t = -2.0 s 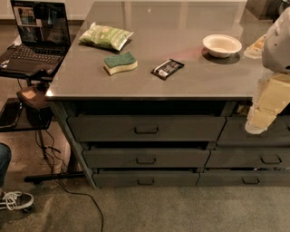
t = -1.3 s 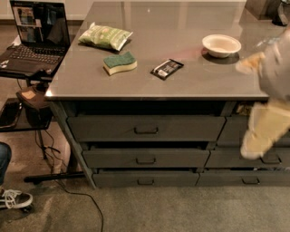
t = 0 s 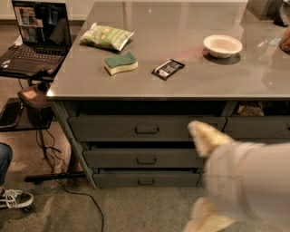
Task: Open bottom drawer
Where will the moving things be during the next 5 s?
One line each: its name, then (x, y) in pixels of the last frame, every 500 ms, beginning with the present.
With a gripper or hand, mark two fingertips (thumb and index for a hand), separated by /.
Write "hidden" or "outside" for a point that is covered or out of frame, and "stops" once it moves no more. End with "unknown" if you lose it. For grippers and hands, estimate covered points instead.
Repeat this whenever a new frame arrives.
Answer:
robot gripper with yellow fingers: (191, 125)/(185, 230) (154, 154)/(147, 230) (149, 161)/(144, 230) (150, 168)/(146, 230) (146, 172)/(142, 230) (150, 173)/(147, 230) (163, 178)/(159, 230) (167, 175)/(164, 230) (176, 170)/(169, 223) (182, 167)/(171, 215) (179, 172)/(169, 217)

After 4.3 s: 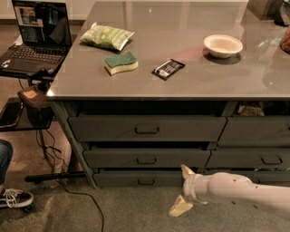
robot gripper with yellow fingers: (183, 166)/(172, 214) (180, 170)/(170, 216) (178, 174)/(167, 218) (175, 179)/(166, 221) (176, 179)/(165, 217) (173, 179)/(164, 218) (165, 175)/(159, 215) (162, 172)/(156, 211) (159, 169)/(156, 204) (159, 169)/(155, 202) (158, 169)/(154, 201)

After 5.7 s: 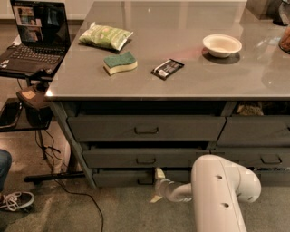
robot gripper with yellow fingers: (158, 169)/(152, 202) (157, 169)/(152, 199) (157, 169)/(151, 195) (156, 170)/(151, 189) (155, 170)/(151, 187) stops
human hand: outside outside outside outside outside outside (1, 165)/(16, 157) outside outside (4, 181)/(24, 177) outside

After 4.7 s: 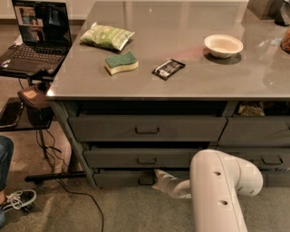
dark gray drawer with black handle: (146, 177) (146, 177) (146, 178) (146, 179) (146, 179) (146, 180) (146, 180) (146, 182) (146, 183) stops
robot gripper with yellow fingers: (156, 170)/(153, 187) (156, 170)/(153, 187) (156, 171)/(153, 187) (156, 173)/(153, 188) (155, 174)/(154, 189) (156, 174)/(154, 189) (156, 176)/(155, 191) (157, 179)/(155, 192) (157, 181)/(156, 193) (157, 183)/(157, 193) (158, 185)/(157, 194)

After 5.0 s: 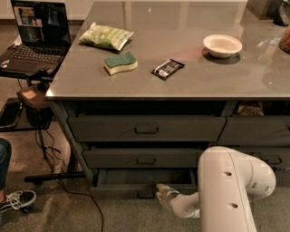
dark gray drawer with black handle: (146, 185) (146, 186) (146, 187) (146, 188) (146, 189) (146, 189) (146, 190) (146, 192) (146, 193) (146, 194) (146, 196)
robot gripper with yellow fingers: (158, 185)/(157, 194) (158, 187)/(157, 196) (158, 188)/(157, 197) (158, 191)/(158, 200) (159, 193)/(159, 202) (159, 193)/(159, 202) (159, 195)/(159, 204) (160, 198)/(160, 207) (161, 201)/(160, 210) (162, 203)/(161, 213) (162, 206)/(161, 215)

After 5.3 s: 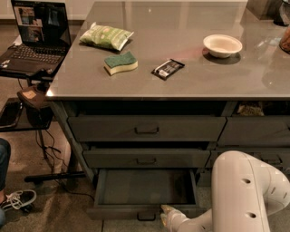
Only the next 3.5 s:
robot gripper with yellow fingers: (162, 206)/(161, 215) (162, 206)/(161, 215) (161, 208)/(160, 215) (160, 214)/(160, 218) (162, 219)/(162, 222) (162, 218)/(161, 221) (161, 219)/(160, 222) (165, 207)/(158, 230)

